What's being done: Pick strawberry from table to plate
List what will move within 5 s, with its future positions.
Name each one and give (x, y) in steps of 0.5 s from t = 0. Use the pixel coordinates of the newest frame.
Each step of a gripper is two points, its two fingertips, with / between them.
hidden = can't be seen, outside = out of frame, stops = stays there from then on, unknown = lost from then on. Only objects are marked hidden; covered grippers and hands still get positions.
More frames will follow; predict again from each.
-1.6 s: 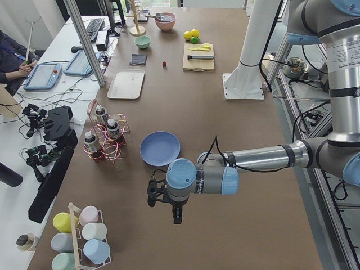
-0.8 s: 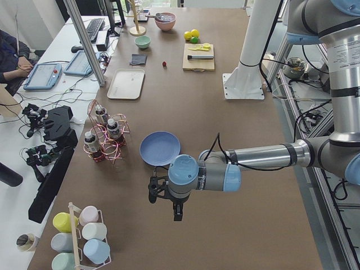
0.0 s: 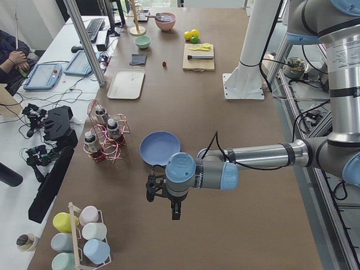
blue plate: (160, 148) (160, 148) (160, 148) (160, 148) (160, 148) (160, 148) (160, 148) (160, 148) (160, 148) (160, 148) (161, 137)
left gripper: (176, 219)/(176, 215) (170, 212)/(170, 208) (163, 204)/(163, 200) (154, 190)/(155, 187) (144, 172)/(144, 169) (141, 170)/(141, 167) (142, 176)/(143, 172) (145, 178)/(146, 174) (148, 176)/(149, 173) (149, 174)/(150, 171) (151, 163)/(152, 160)
right gripper: outside outside outside outside (177, 9)/(177, 7) (175, 16)/(175, 14) (172, 27)/(172, 25) (171, 34)/(172, 32) stops

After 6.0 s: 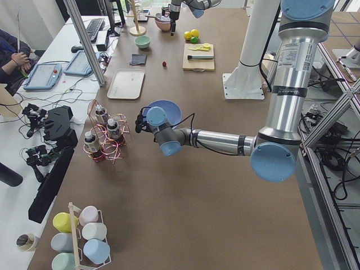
blue plate: (163, 115) (168, 98) (173, 84) stops
left gripper: (155, 142)/(156, 138) (163, 118)/(164, 115) (170, 97)/(170, 94) (170, 97)/(170, 94) (170, 97)/(170, 94) (165, 108)/(165, 105) (152, 134)/(153, 131) (139, 161)/(140, 157) (136, 173)/(138, 169) stops
right gripper: (172, 35)/(173, 34) (172, 36)/(173, 34) (172, 37)/(173, 35) (173, 40)/(173, 38) (173, 43)/(174, 41) (172, 47)/(173, 45) (169, 54)/(170, 52) (166, 61)/(166, 59) (163, 65)/(164, 63) stops

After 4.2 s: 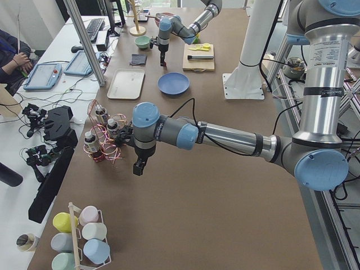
small red strawberry: (164, 64) (164, 64) (164, 64) hidden hidden hidden hidden hidden hidden hidden (174, 83)
left gripper: (137, 175)/(138, 171) (137, 175)/(138, 171) (137, 175)/(138, 172) (138, 176)/(139, 172) (139, 177)/(140, 173) (140, 179)/(141, 175) (141, 179)/(142, 175) (141, 179)/(142, 175) (141, 180)/(142, 176) stops
right gripper: (163, 66)/(163, 64) (163, 66)/(163, 64) (164, 67)/(164, 65) (167, 67)/(167, 65) (169, 71)/(170, 69) (172, 77)/(173, 75) (174, 82)/(174, 80) (174, 85)/(174, 83) (171, 82)/(171, 80) (167, 77)/(167, 75) (164, 62)/(164, 60)

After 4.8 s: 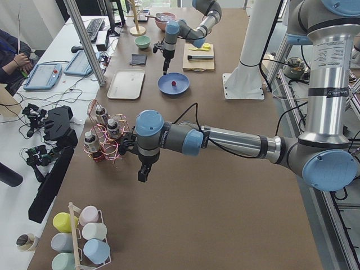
left gripper: (142, 182)/(143, 178) (144, 184)/(144, 180) (145, 186)/(146, 182) (147, 188)/(148, 184) (147, 189)/(148, 185) (147, 190)/(148, 186) (147, 191)/(148, 187) (147, 192)/(148, 188) (150, 197)/(151, 193) (152, 202)/(153, 198) (153, 202)/(153, 198)
right gripper: (165, 75)/(165, 73) (163, 48)/(163, 46) (161, 21)/(161, 20) outside outside outside outside outside outside outside outside

